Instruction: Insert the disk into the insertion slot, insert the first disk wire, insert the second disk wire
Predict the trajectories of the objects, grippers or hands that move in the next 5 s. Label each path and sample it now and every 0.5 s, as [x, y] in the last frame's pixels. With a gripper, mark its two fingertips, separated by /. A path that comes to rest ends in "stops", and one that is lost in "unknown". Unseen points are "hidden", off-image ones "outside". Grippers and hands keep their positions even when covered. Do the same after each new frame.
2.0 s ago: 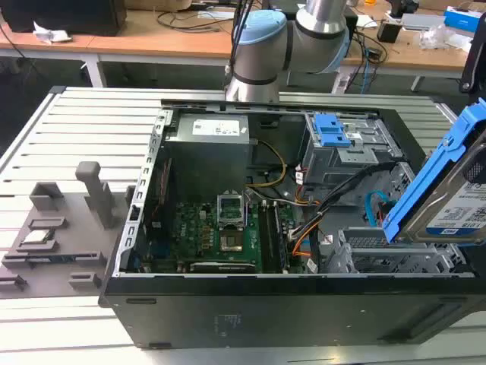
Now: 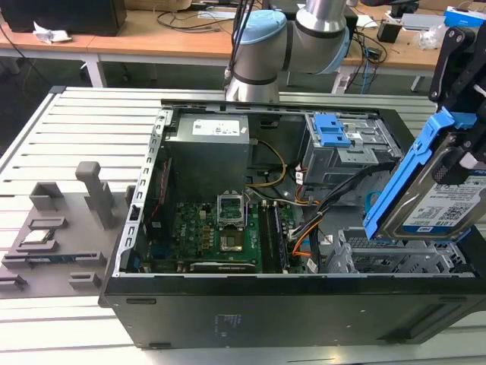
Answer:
hard disk in blue caddy: [437, 179] [430, 178] [424, 177] [420, 176] [415, 182] [413, 185] [413, 186] [412, 190] [412, 195] [410, 200] [406, 206]
black Robotiq gripper: [446, 179]/[442, 167] [439, 179]/[435, 166] [431, 178]/[427, 165] [426, 177]/[422, 164] [420, 183]/[416, 170] [417, 185]/[414, 172] [417, 186]/[413, 173] [416, 190]/[412, 177] [414, 194]/[411, 181] [411, 199]/[408, 187] [407, 206]/[403, 193]

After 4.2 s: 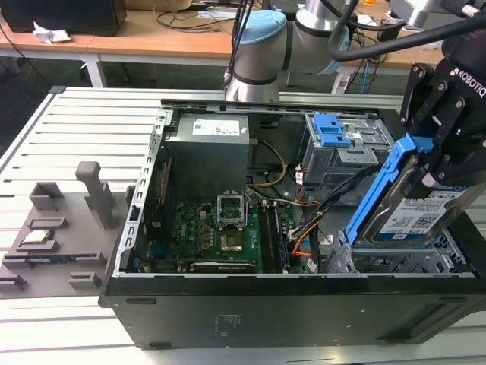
hard disk in blue caddy: [412, 196] [408, 203] [405, 209] [401, 215] [395, 227] [384, 246] [377, 258] stops
black Robotiq gripper: [414, 195]/[410, 182] [409, 202]/[406, 189] [405, 209]/[402, 196] [401, 215]/[397, 203] [397, 220]/[392, 205] [396, 223]/[386, 200] [394, 222]/[384, 199] [390, 215]/[386, 206] [389, 213]/[387, 208] [392, 213]/[391, 209] [401, 211]/[399, 206]

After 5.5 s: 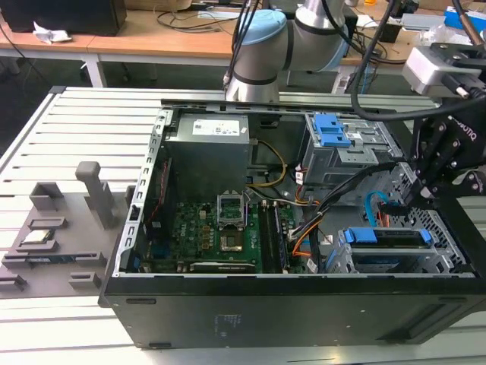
black Robotiq gripper: [413, 205]/[411, 201] [411, 208]/[407, 199] [409, 212]/[404, 198] [406, 214]/[400, 201] [401, 216]/[397, 206] [399, 217]/[396, 208] [403, 223]/[400, 215] [407, 229]/[404, 221] [408, 233]/[405, 225] stops

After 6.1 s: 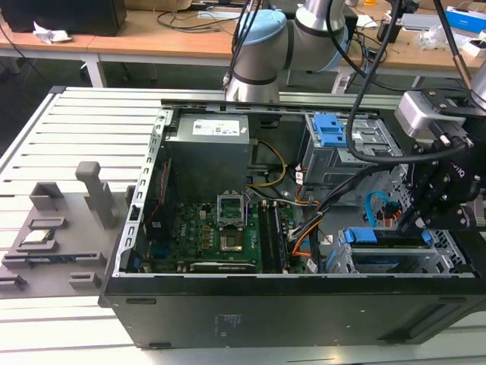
black Robotiq gripper: [406, 234]/[403, 227] [405, 236]/[402, 229] [408, 234]/[403, 223] [413, 225]/[408, 213] [419, 209]/[415, 199] [421, 205]/[416, 196] [422, 206]/[415, 195] [425, 208]/[413, 192] [417, 210]/[407, 195] [405, 212]/[398, 198] [393, 215]/[387, 201]

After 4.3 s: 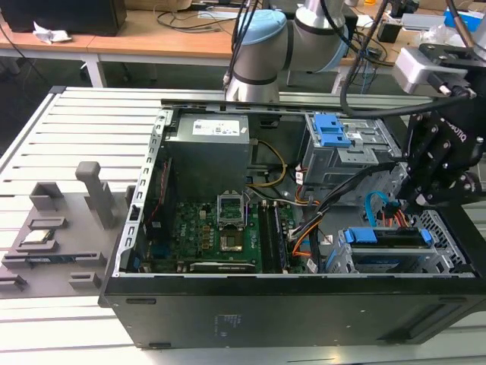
black Robotiq gripper: [410, 211]/[402, 197] [398, 214]/[391, 200] [391, 217]/[385, 203] [392, 220]/[387, 208] [392, 223]/[388, 213] [393, 227]/[389, 218] [393, 230]/[390, 222] [393, 231]/[390, 223] stops

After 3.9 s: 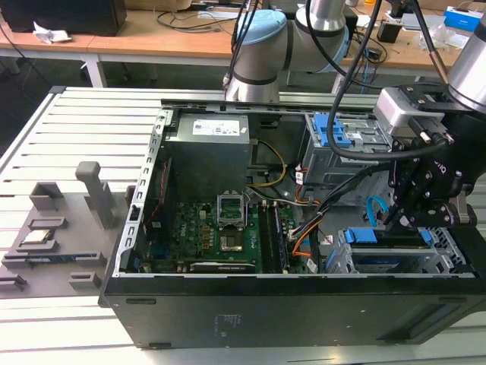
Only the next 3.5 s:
black Robotiq gripper: [393, 233]/[390, 224] [392, 234]/[389, 225] [392, 235]/[389, 226] [391, 236]/[388, 227] [391, 236]/[388, 227] [398, 227]/[393, 217] [403, 216]/[399, 209] [408, 209]/[403, 201]

